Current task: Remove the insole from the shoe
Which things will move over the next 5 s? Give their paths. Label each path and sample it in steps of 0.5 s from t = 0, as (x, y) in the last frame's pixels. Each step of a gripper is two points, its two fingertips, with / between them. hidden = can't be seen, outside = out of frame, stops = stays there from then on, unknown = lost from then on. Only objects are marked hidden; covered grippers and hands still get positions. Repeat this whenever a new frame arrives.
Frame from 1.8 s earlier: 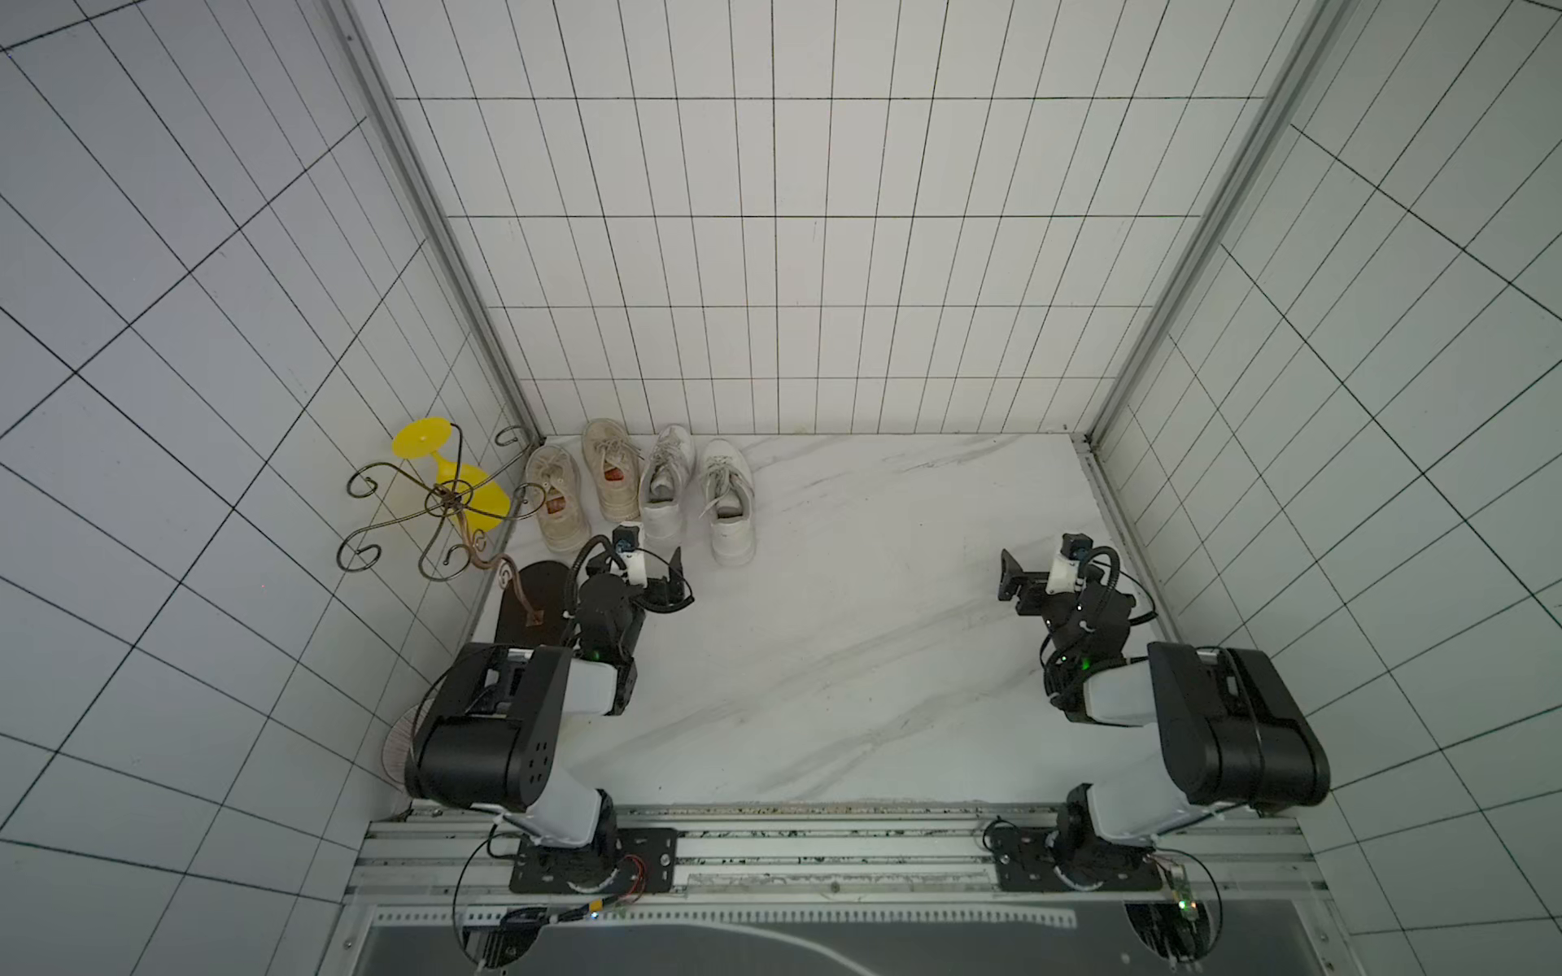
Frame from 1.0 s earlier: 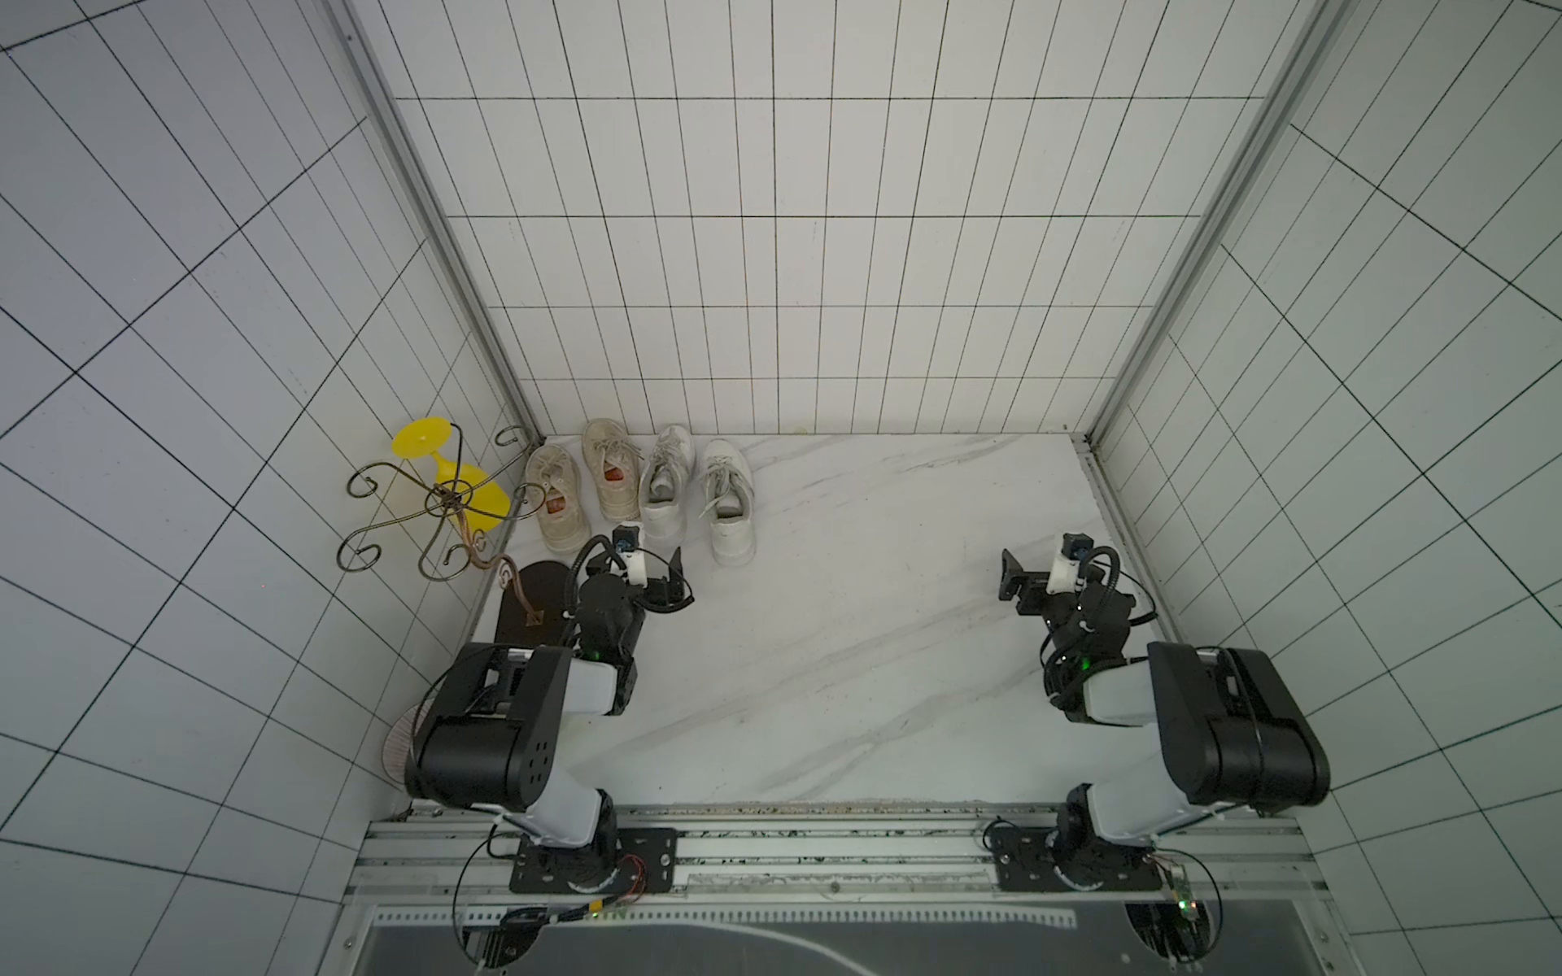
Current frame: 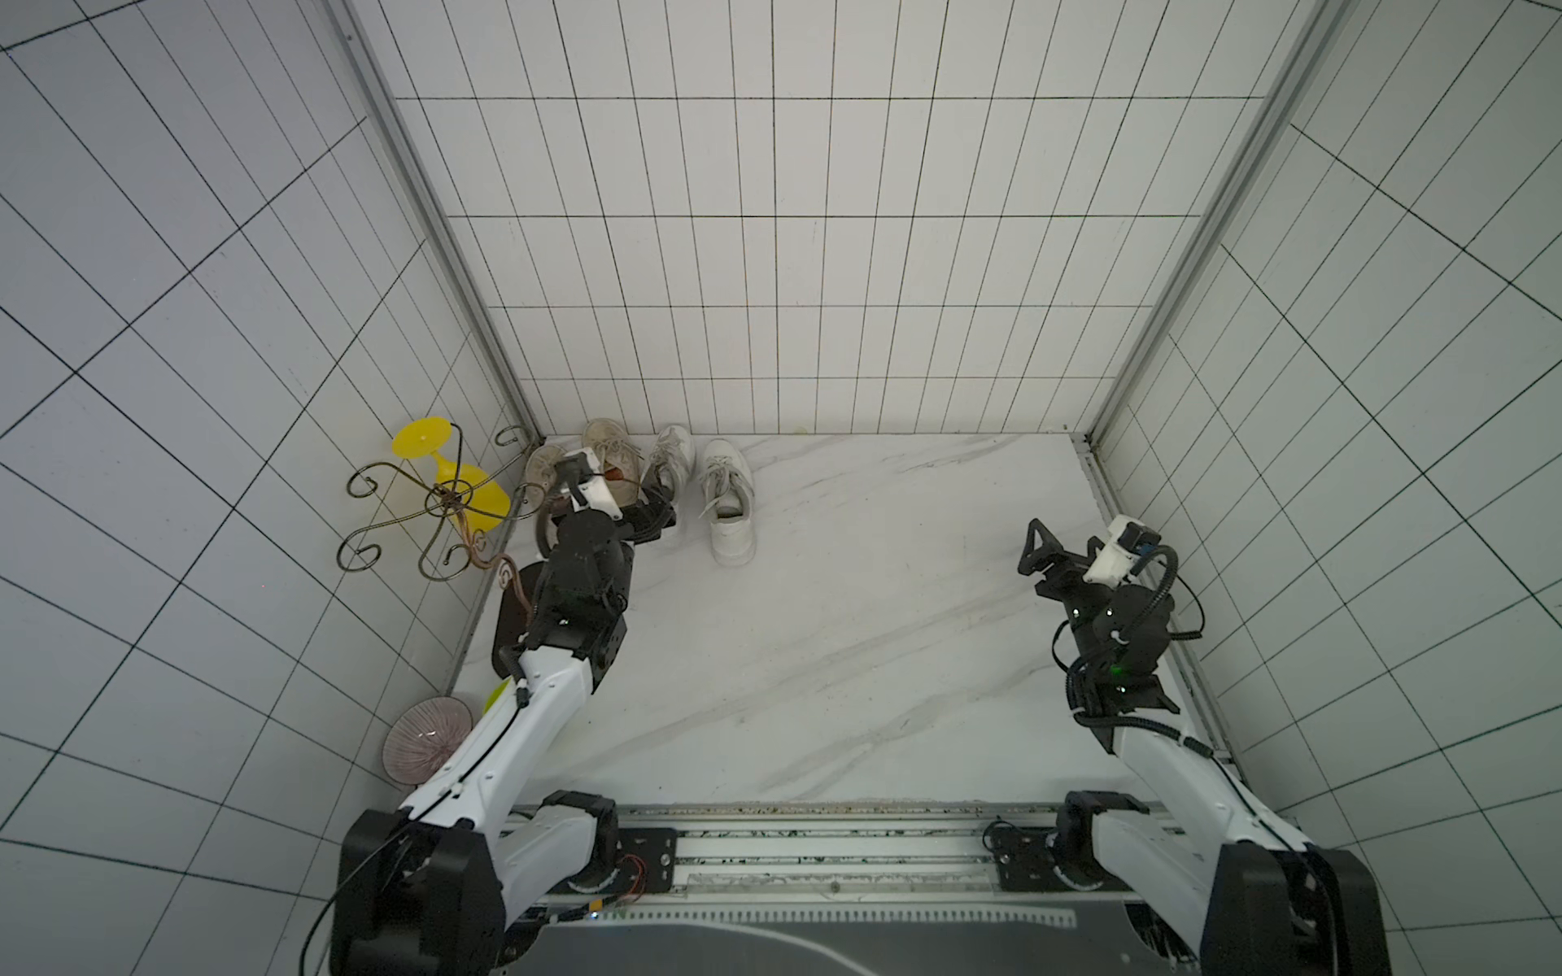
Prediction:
white sneaker: (727, 503) (727, 503) (727, 503) (727, 503) (744, 505) (808, 581) (812, 590) (816, 599) stops
left gripper: (620, 473)/(666, 464) (691, 493)/(725, 483) (715, 510)/(742, 495) (720, 515)/(742, 505) (737, 517)/(749, 512) (791, 595)/(803, 590) (792, 606)/(805, 601) (794, 617)/(806, 612) stops
right gripper: (1032, 517)/(1084, 542) (998, 556)/(1023, 566) (949, 571)/(962, 593) (945, 578)/(957, 600) (945, 581)/(957, 605) (915, 598)/(930, 620) (888, 594)/(901, 613) (860, 590)/(873, 607) (832, 586)/(844, 600) (852, 572)/(862, 588) (872, 559)/(880, 576)

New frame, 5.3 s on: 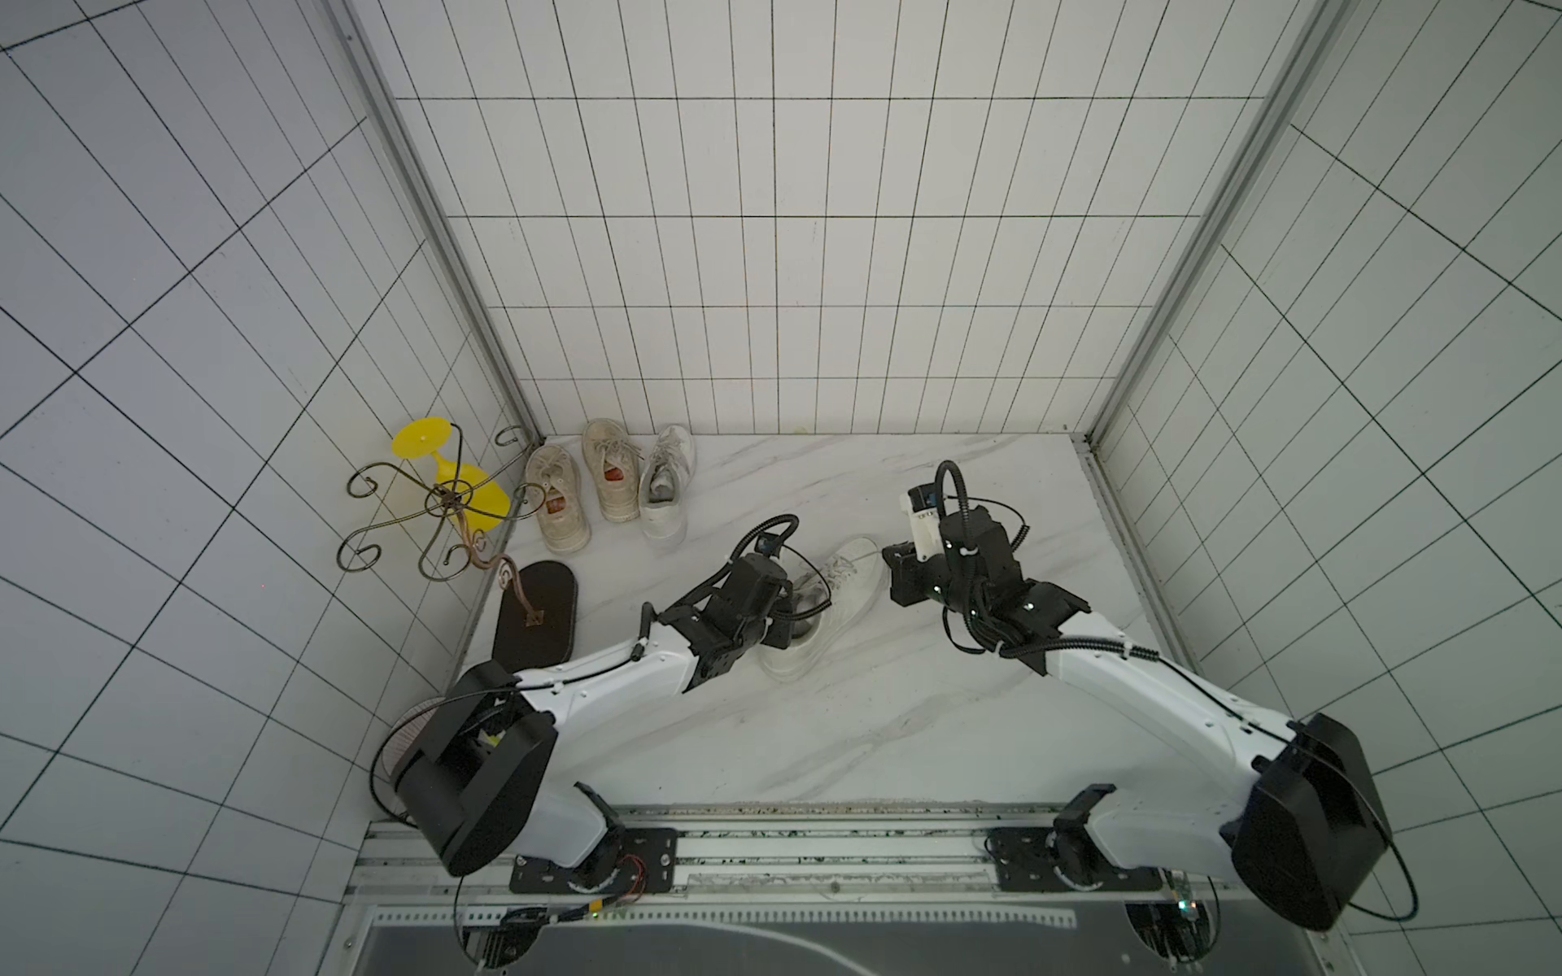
left gripper: (793, 627)/(805, 622) (793, 627)/(805, 622) (795, 630)/(811, 619) (776, 630)/(796, 613) (742, 627)/(764, 605) (726, 620)/(740, 598) (729, 620)/(746, 600) (730, 620)/(747, 600) (761, 634)/(777, 612) (780, 635)/(795, 611) (793, 632)/(810, 605)
right gripper: (883, 551)/(891, 569) (939, 542)/(945, 562) (896, 572)/(906, 593) (843, 602)/(857, 623) (813, 617)/(825, 639) (801, 612)/(813, 631) (792, 625)/(805, 640) (789, 627)/(801, 642) (816, 581)/(824, 598) (829, 584)/(838, 600) (837, 600)/(849, 615)

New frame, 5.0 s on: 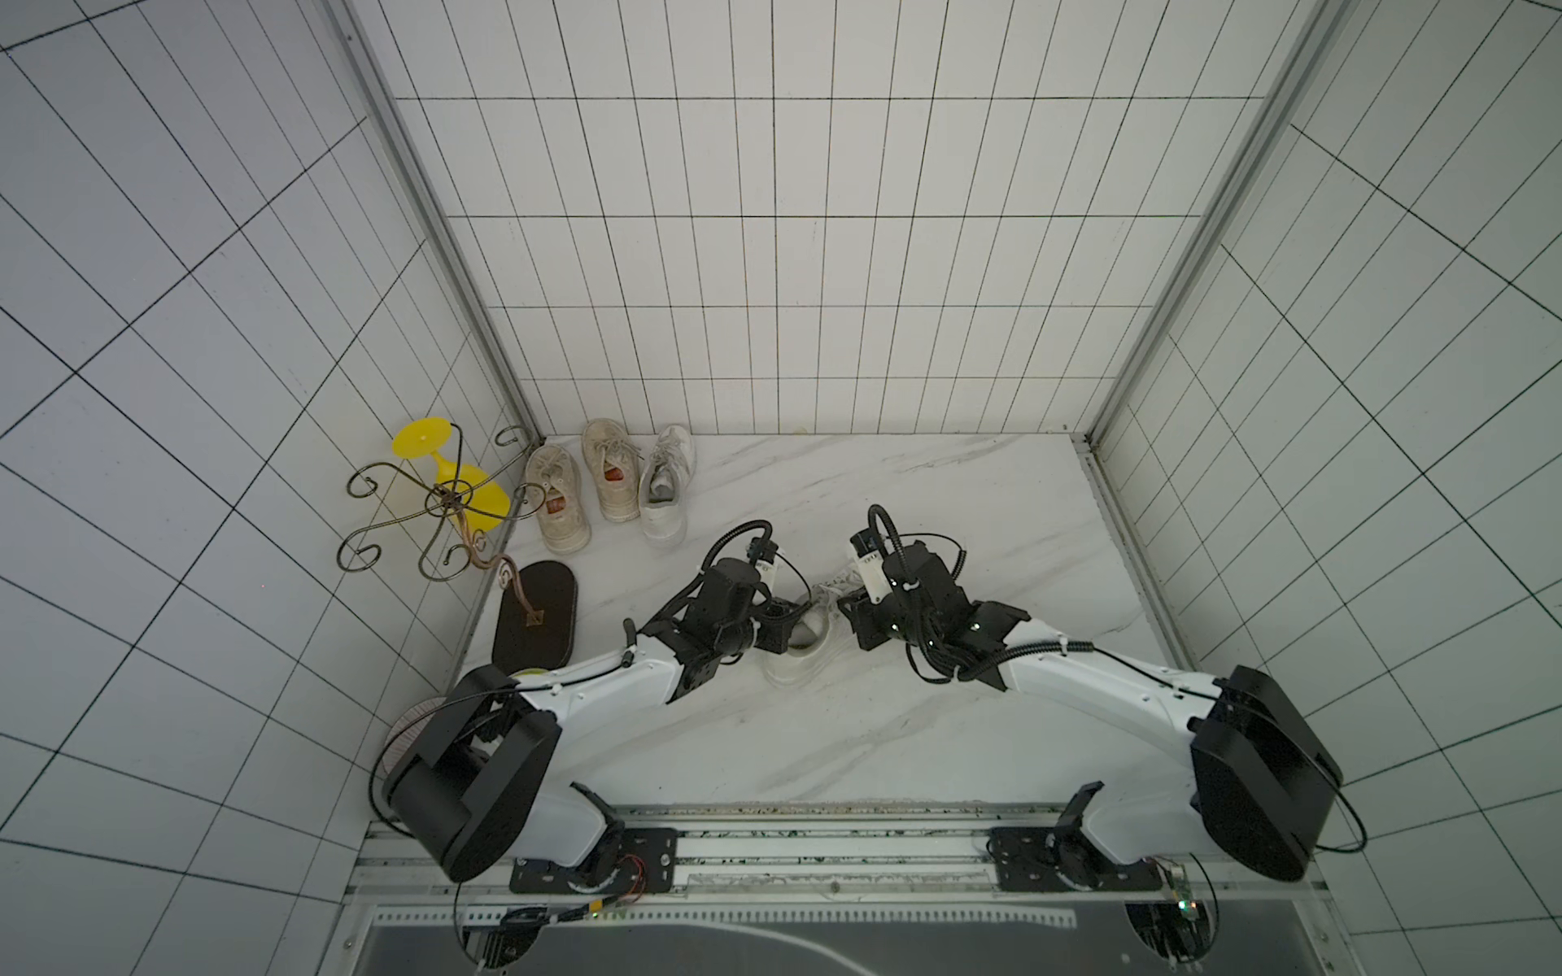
white sneaker: (825, 612) (825, 612) (825, 612) (825, 612) (824, 612) (820, 612) (769, 603) (778, 606) (797, 609) stops
left gripper: (793, 632)/(810, 605) (793, 630)/(813, 603) (793, 630)/(815, 603) (793, 630)/(815, 603) (793, 629)/(815, 603) (791, 627)/(813, 603) (756, 612)/(774, 590) (764, 617)/(783, 595) (779, 623)/(799, 601) stops
right gripper: (837, 600)/(849, 615) (840, 603)/(852, 617) (842, 627)/(854, 639) (840, 639)/(849, 644) (839, 640)/(848, 645) (844, 637)/(852, 642) (877, 626)/(883, 634) (855, 640)/(866, 649) (829, 641)/(842, 649) (819, 626)/(832, 633) (821, 621)/(830, 627)

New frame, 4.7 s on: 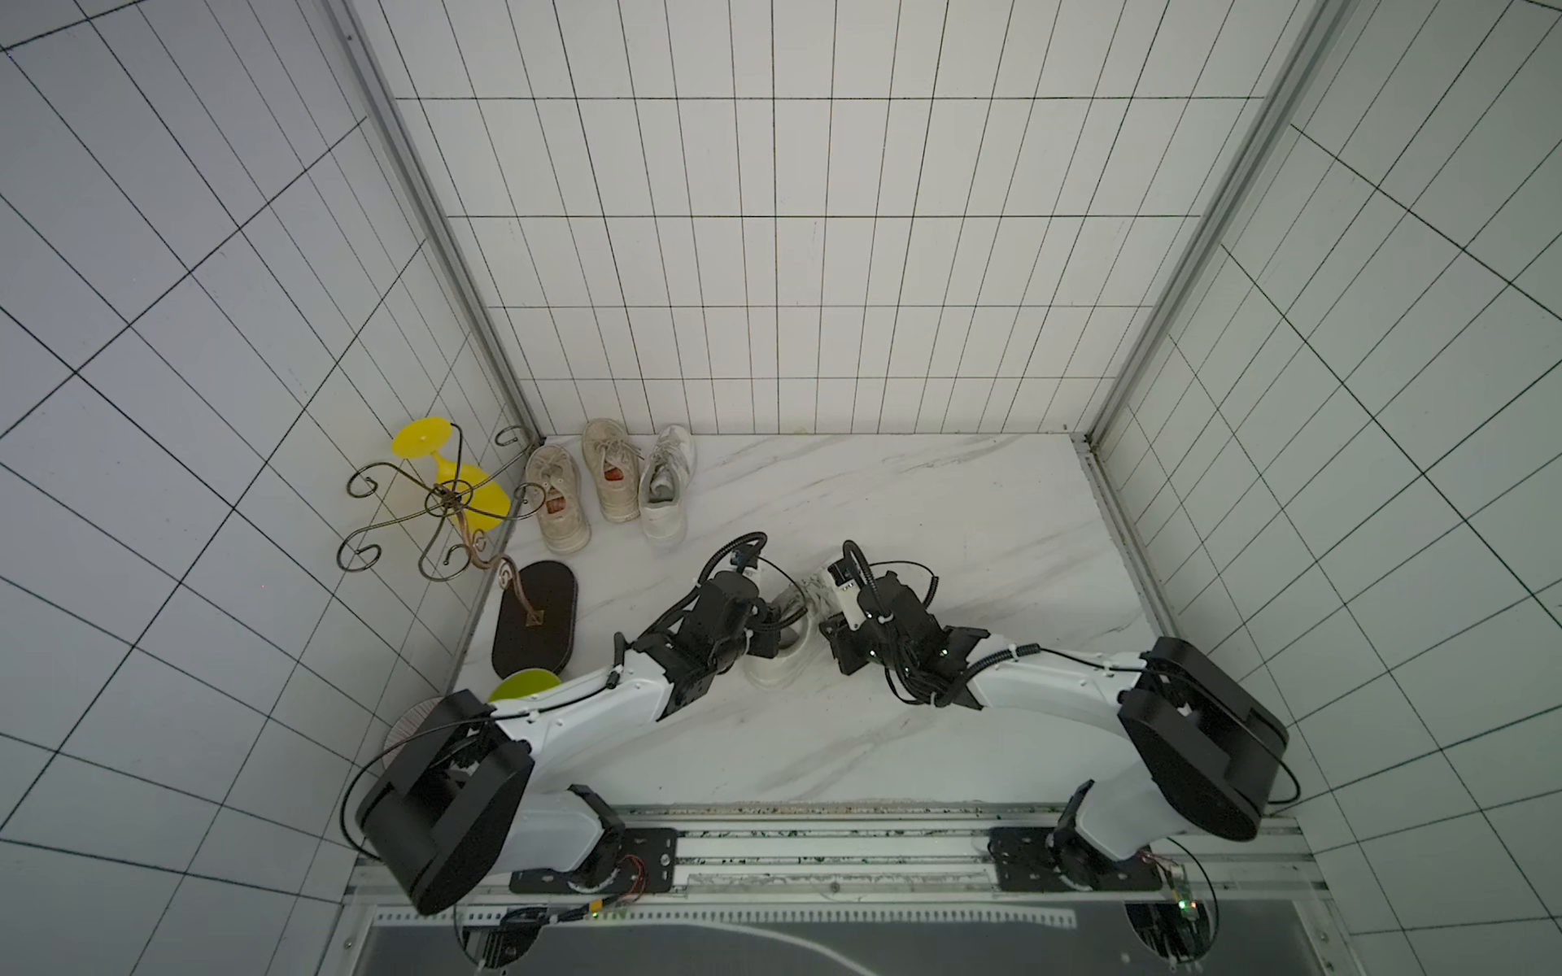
white sneaker: (803, 608) (803, 608) (791, 608) (784, 608) (783, 608) (802, 619) (825, 634) stops
left gripper: (786, 625)/(805, 605) (786, 625)/(805, 605) (775, 623)/(793, 607) (770, 621)/(787, 606) (769, 620)/(786, 605) (785, 633)/(803, 619) (805, 651)/(825, 636) stops
right gripper: (818, 622)/(830, 630) (823, 620)/(830, 625) (847, 606)/(852, 614) (899, 586)/(903, 597) (954, 576)/(956, 587) (930, 597)/(937, 608) (870, 614)/(882, 628) (837, 613)/(850, 627) (831, 617)/(844, 629) (847, 608)/(857, 622) (835, 612)/(847, 625)

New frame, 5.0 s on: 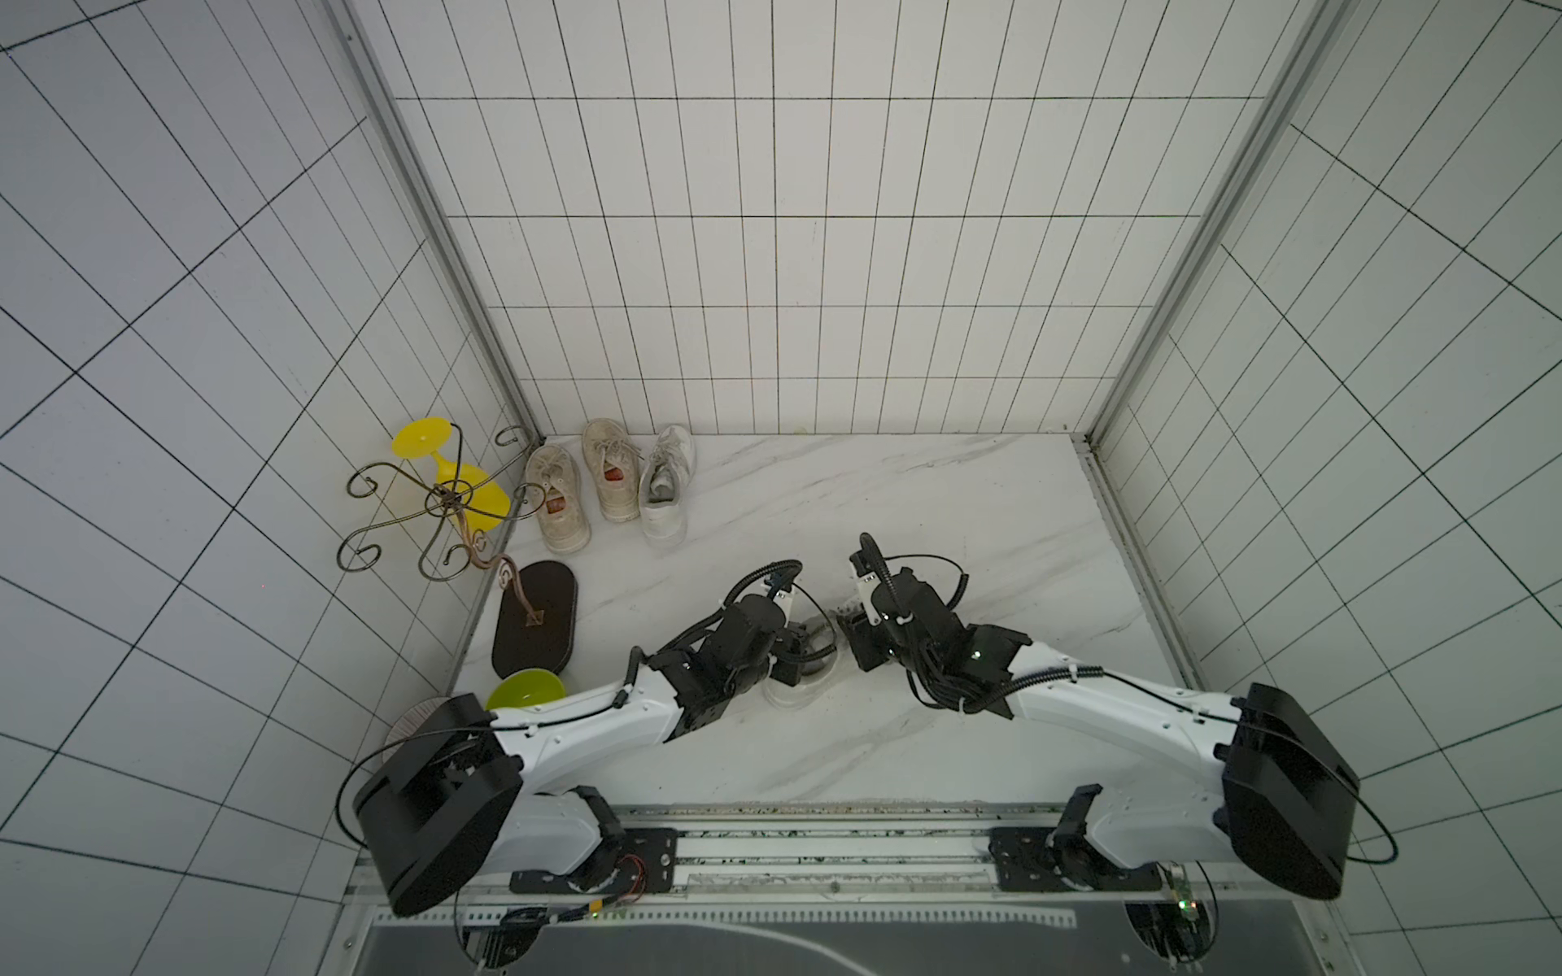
right gripper: (835, 612)/(847, 625) (840, 610)/(847, 620) (840, 608)/(847, 618) (845, 593)/(852, 603) (846, 581)/(855, 594) (837, 592)/(848, 607) (841, 601)/(851, 612) (878, 584)/(886, 594) (923, 562)/(929, 570) (967, 539)/(972, 546) (985, 523)/(984, 541)

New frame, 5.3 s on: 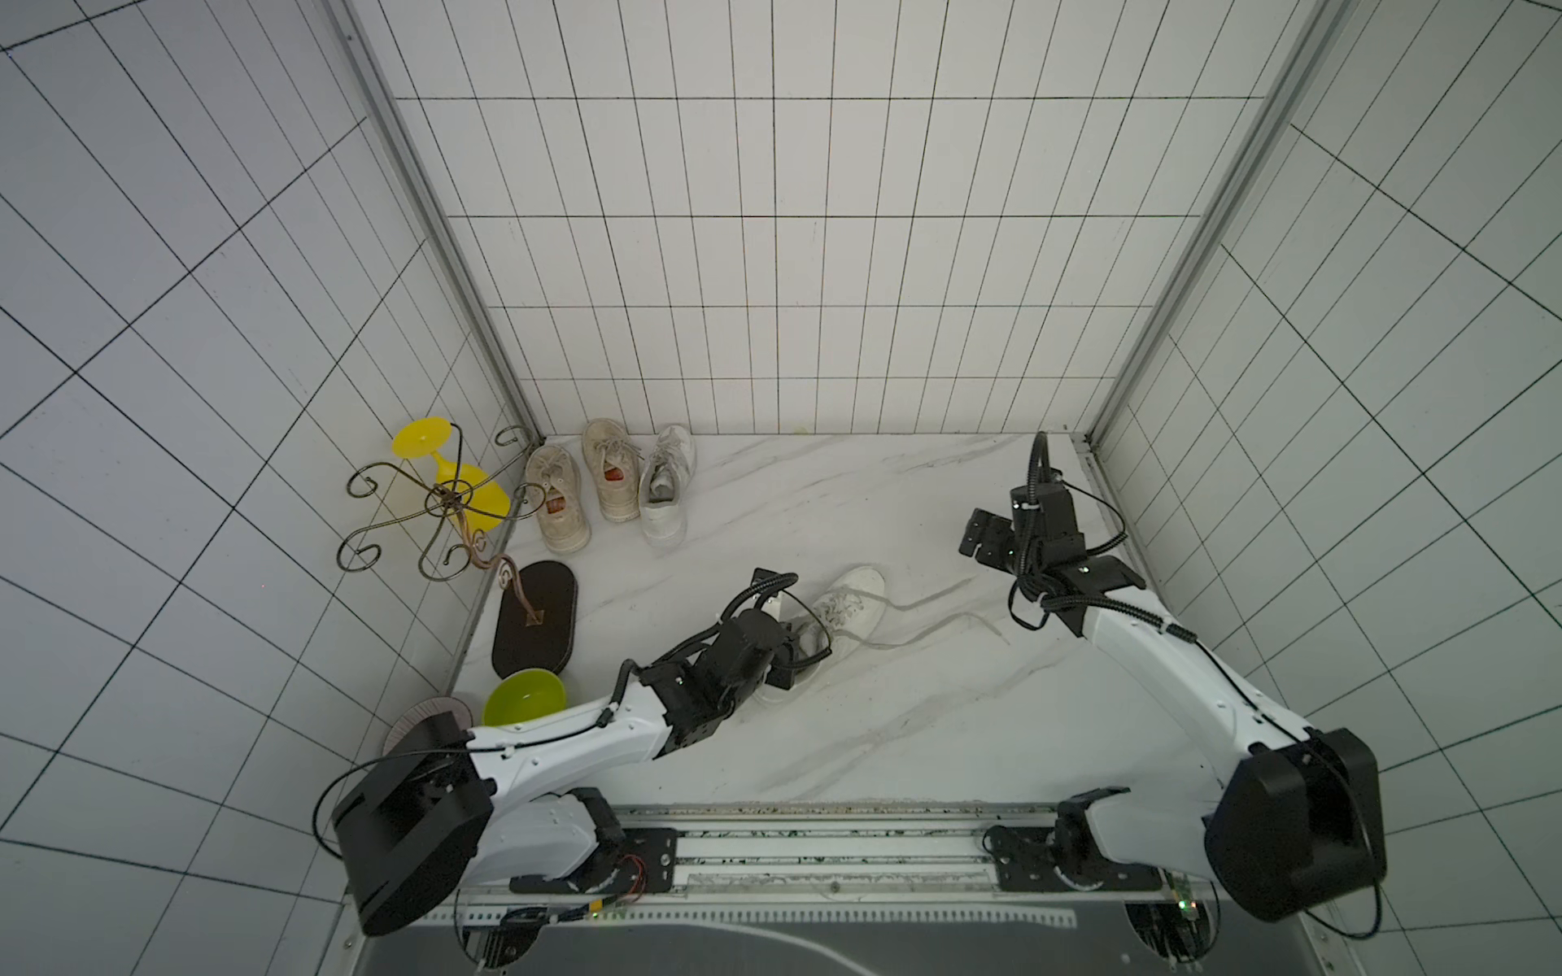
left gripper: (808, 664)/(830, 649) (820, 653)/(836, 618) (816, 649)/(831, 621) (812, 637)/(824, 615) (814, 642)/(824, 620) (816, 648)/(826, 626) (816, 655)/(827, 633) (813, 664)/(824, 642) (810, 671)/(823, 650) (813, 671)/(825, 648) (825, 659)/(837, 632)
right gripper: (971, 515)/(962, 547) (846, 590)/(857, 618) (835, 617)/(847, 641) (842, 625)/(851, 644) (853, 624)/(862, 643) (862, 626)/(871, 645) (861, 634)/(872, 657) (846, 652)/(861, 682) (834, 664)/(850, 699) (834, 651)/(848, 681) (849, 637)/(862, 664)

